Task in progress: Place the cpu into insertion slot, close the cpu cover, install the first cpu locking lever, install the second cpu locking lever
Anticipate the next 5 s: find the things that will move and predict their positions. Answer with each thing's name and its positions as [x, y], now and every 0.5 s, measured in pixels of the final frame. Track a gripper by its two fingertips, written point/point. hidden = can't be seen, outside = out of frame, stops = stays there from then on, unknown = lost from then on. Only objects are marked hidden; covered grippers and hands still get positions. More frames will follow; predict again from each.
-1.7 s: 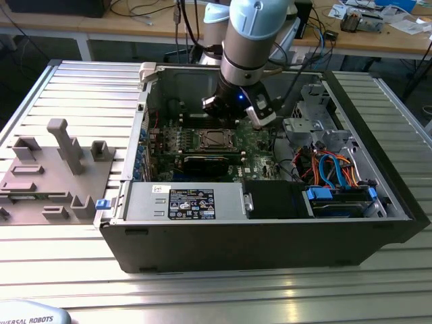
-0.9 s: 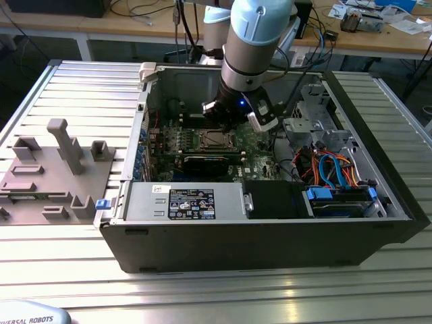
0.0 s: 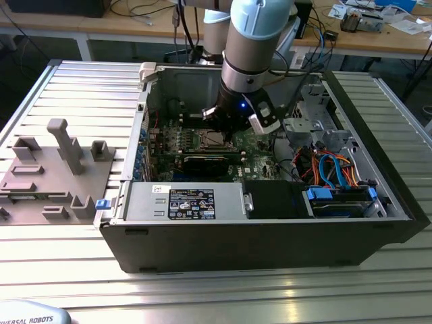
gripper: [227, 139]/[227, 139] [228, 142]/[227, 142] [223, 143]/[223, 143] [215, 144]/[214, 144] [199, 148]/[199, 148] stops

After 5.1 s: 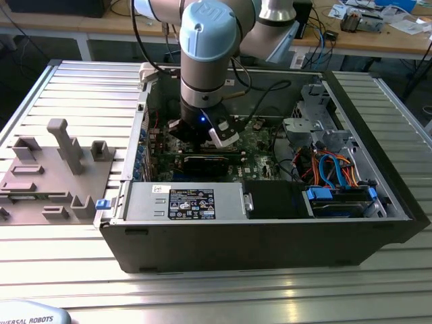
gripper: [197, 148]/[197, 148] [200, 147]/[200, 147] [204, 147]/[203, 147] [206, 147]/[205, 147] [208, 146]/[208, 146] [211, 142]/[211, 142] [212, 140]/[212, 140] [213, 137]/[213, 137] [213, 135]/[213, 135] [217, 134]/[216, 134] [218, 133]/[218, 133]

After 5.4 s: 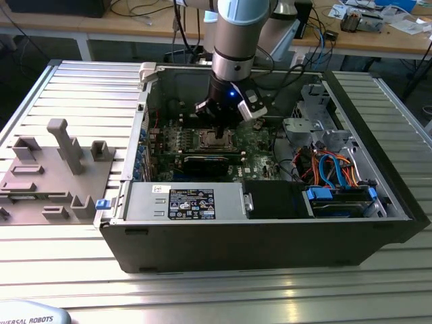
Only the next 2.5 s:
gripper: [219, 136]/[219, 136] [220, 136]/[220, 136] [220, 132]/[220, 132] [221, 129]/[220, 129] [221, 125]/[221, 125] [222, 121]/[221, 121]

